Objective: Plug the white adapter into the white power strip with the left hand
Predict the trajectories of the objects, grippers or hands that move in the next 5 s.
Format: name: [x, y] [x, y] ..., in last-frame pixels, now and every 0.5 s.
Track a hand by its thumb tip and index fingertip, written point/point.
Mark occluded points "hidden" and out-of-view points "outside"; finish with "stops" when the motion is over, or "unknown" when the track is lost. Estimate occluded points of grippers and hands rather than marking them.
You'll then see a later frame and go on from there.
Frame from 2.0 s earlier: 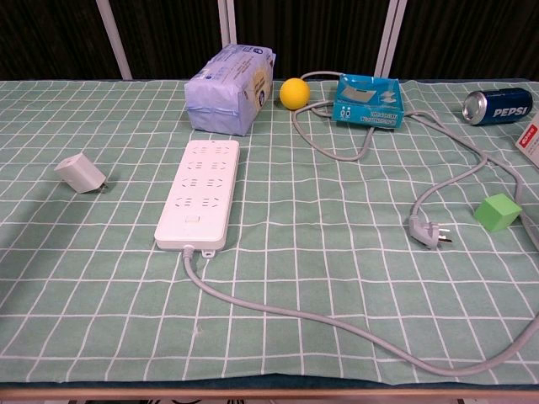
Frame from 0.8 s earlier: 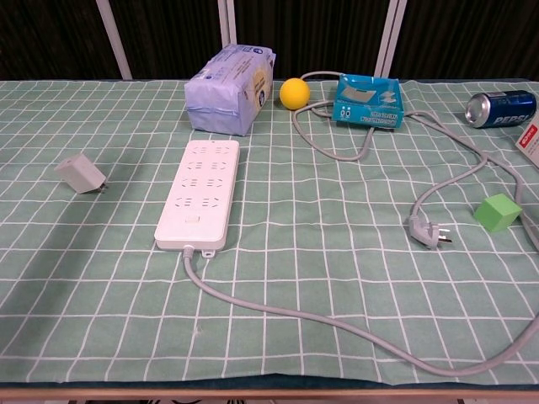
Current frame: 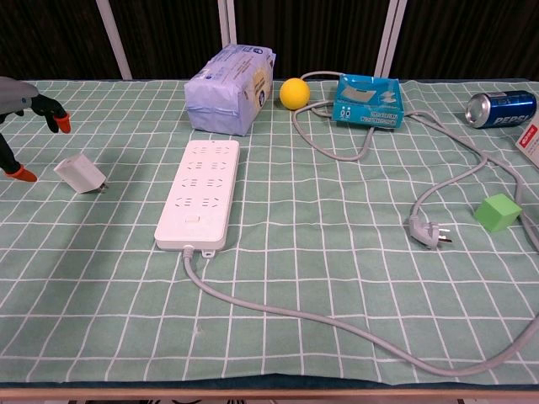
white adapter: [82, 173] [82, 173] [83, 172] [88, 170] [99, 141] [138, 124] [157, 136] [172, 139] [181, 141] [184, 143] [185, 146]
left robot hand: [35, 179]/[67, 130] [67, 182]/[90, 150] [77, 183]/[93, 160] [82, 176]/[92, 157] [92, 147]/[103, 127] [131, 130]/[142, 109] [151, 141]/[163, 122] [167, 144]/[180, 124] [177, 146]/[190, 127] [179, 147]/[192, 129] [180, 151]/[194, 132]

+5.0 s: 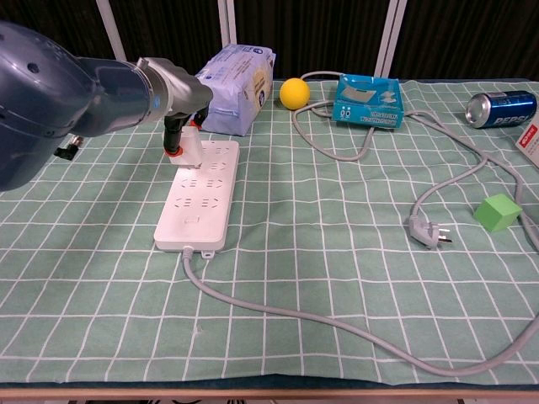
white adapter: [185, 146] [186, 151] [190, 151] stops
left robot hand: [180, 151]/[194, 132] [183, 157]/[197, 136] [187, 157]/[203, 138] [191, 158]/[209, 139] [190, 159]/[208, 139] [185, 159]/[209, 135] [162, 160]/[201, 115] [201, 100]/[211, 82] [244, 79]/[236, 76] [252, 88]/[240, 95] [239, 96]/[225, 103]

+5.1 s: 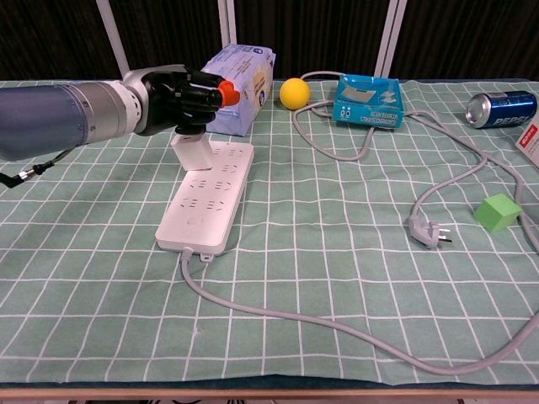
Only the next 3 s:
left robot hand: [237, 98]/[223, 104] [235, 102]/[221, 109] [248, 109]/[232, 115] [256, 114]/[240, 120] [262, 110]/[247, 118] [269, 90]/[254, 99] [211, 106]/[228, 40]

